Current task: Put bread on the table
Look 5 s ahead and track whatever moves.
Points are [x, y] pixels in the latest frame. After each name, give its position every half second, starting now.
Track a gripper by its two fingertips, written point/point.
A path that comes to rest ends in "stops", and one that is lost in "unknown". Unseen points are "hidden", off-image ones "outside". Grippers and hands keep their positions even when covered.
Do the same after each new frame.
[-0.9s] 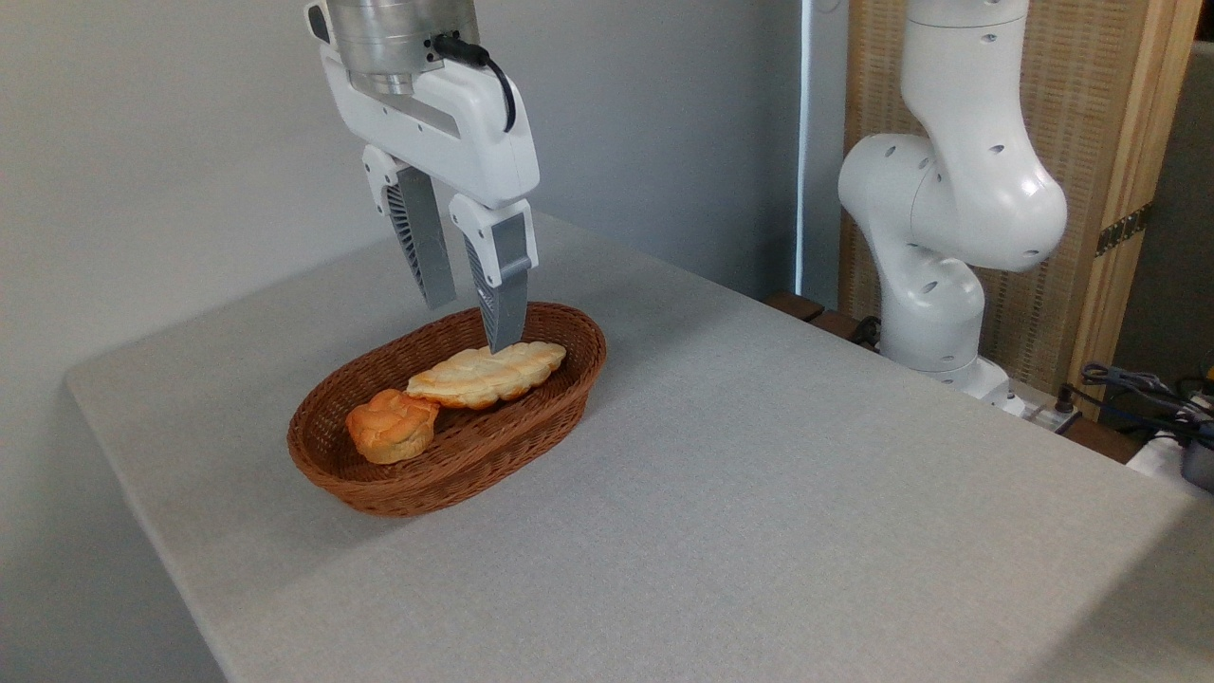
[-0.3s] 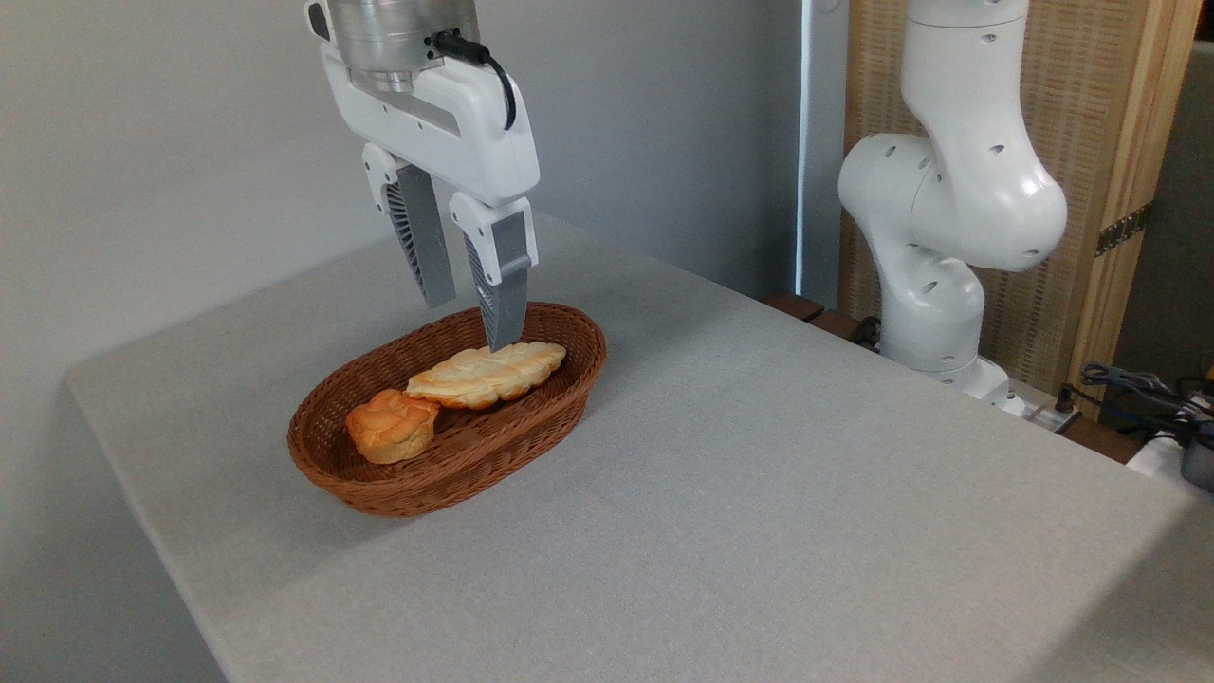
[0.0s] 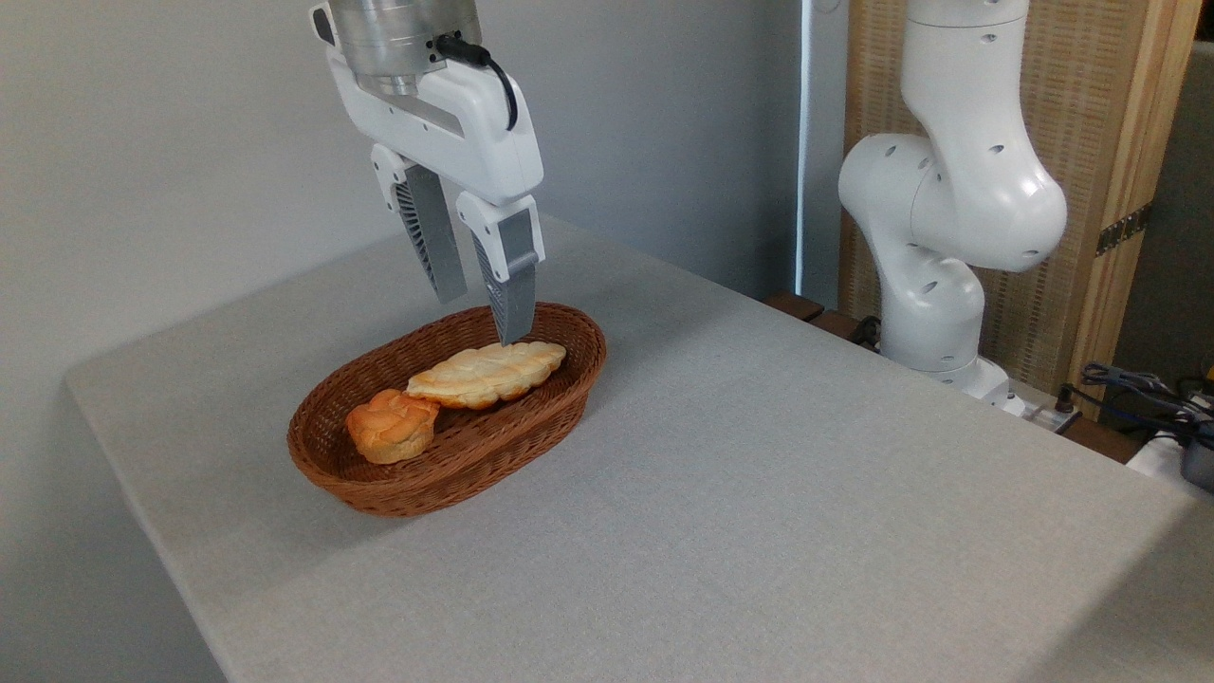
long pale leaf-shaped bread: [486, 376] [486, 376] [486, 376] [488, 376] [491, 376] [491, 374] [465, 368] [465, 334] [494, 332] [513, 334] [543, 461]
robot gripper: [451, 300]/[512, 341] [438, 286]/[484, 330] [442, 324]/[474, 366] [457, 352]/[488, 395] [467, 368]/[497, 412] [470, 374]/[491, 402] [446, 364]/[465, 393] [441, 330]/[465, 360] [468, 328]/[496, 360] [482, 321]/[524, 370] [479, 317]/[535, 376]

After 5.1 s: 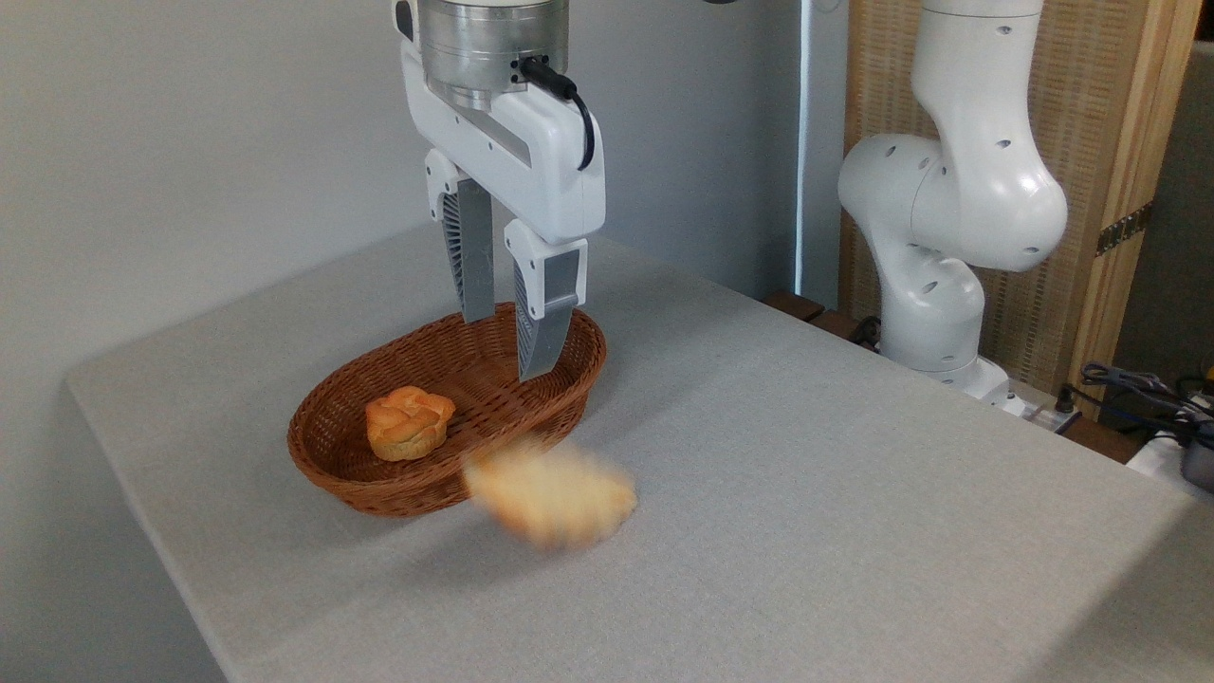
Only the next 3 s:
long pale leaf-shaped bread: [550, 493] [512, 539] stops
robot gripper: [478, 317]/[537, 378] [474, 315]/[533, 376] [461, 323]/[515, 370] [453, 326]/[515, 370] [458, 331]/[522, 376] [446, 318]/[507, 363] [440, 317]/[497, 359]

